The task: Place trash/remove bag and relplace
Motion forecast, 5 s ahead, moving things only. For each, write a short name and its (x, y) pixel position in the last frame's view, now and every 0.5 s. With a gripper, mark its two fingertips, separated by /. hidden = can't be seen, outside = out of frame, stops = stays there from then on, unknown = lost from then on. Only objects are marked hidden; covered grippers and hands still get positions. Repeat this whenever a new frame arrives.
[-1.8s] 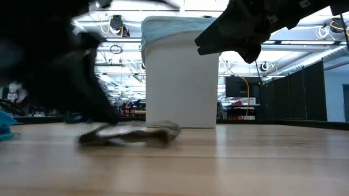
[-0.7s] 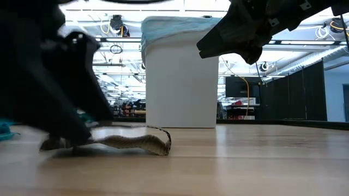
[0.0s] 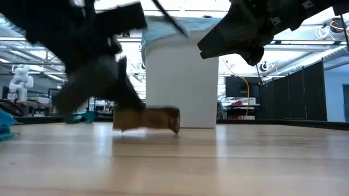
brown cardboard piece: (146, 120) (144, 32) hidden hidden hidden (181, 10) (178, 17) (177, 20) hidden hidden hidden
robot's left gripper: (143, 102)/(143, 102) (135, 14)/(135, 14) outside outside outside (171, 5)/(171, 5) (169, 12)/(169, 12) (168, 14)/(168, 14) (168, 14)/(169, 13) (167, 15)/(169, 12) outside

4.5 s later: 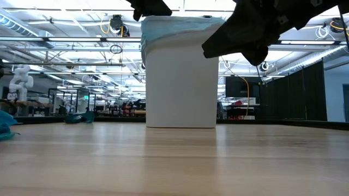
white trash bin: (182, 72) (180, 70) (178, 67) stops
light blue trash bag: (181, 53) (180, 50) (180, 47) stops
robot's left gripper: (167, 15)/(169, 12) outside outside (115, 6)/(117, 8) (112, 25)/(115, 26) (107, 23)/(111, 19) (117, 23)/(120, 19) (123, 26)/(124, 20) (123, 43)/(125, 37) (121, 49)/(122, 43) (122, 51)/(122, 45)
robot's right gripper: (205, 49)/(206, 55) (202, 44)/(203, 51) (213, 64)/(217, 68) (250, 63)/(254, 62) (253, 70)/(257, 69) (262, 12)/(264, 19) outside/(245, 3) (238, 10)/(240, 17) (238, 21)/(238, 28) (247, 26)/(245, 34) (244, 32)/(244, 39)

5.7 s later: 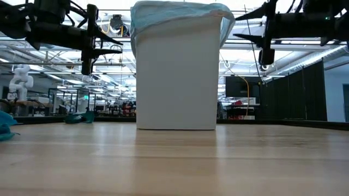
light blue trash bag: (179, 45) (179, 44) (179, 44) (178, 41) (176, 37) (175, 35) (175, 35) (175, 35) (175, 35) (176, 34) hidden
robot's left gripper: (122, 51)/(122, 45) (122, 51)/(122, 45) (122, 51)/(122, 45) (122, 53)/(123, 47) (122, 53)/(123, 47) (122, 49)/(123, 43) (120, 55)/(120, 47) (129, 45)/(128, 33) (137, 45)/(136, 34) (141, 29)/(140, 21) (137, 13)/(137, 13)
robot's right gripper: (234, 21)/(232, 35) (228, 20)/(225, 38) (226, 19)/(223, 36) (220, 8)/(218, 14) outside outside outside stops

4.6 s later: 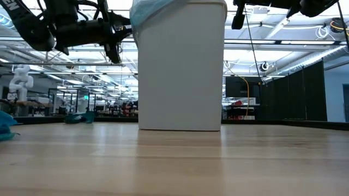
robot's left gripper: (141, 27)/(140, 23) (136, 11)/(136, 11) outside outside outside outside outside outside outside outside outside

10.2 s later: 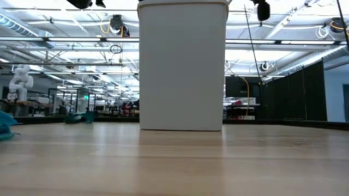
white trash bin: (182, 64) (182, 64) (177, 65) (171, 65) stops

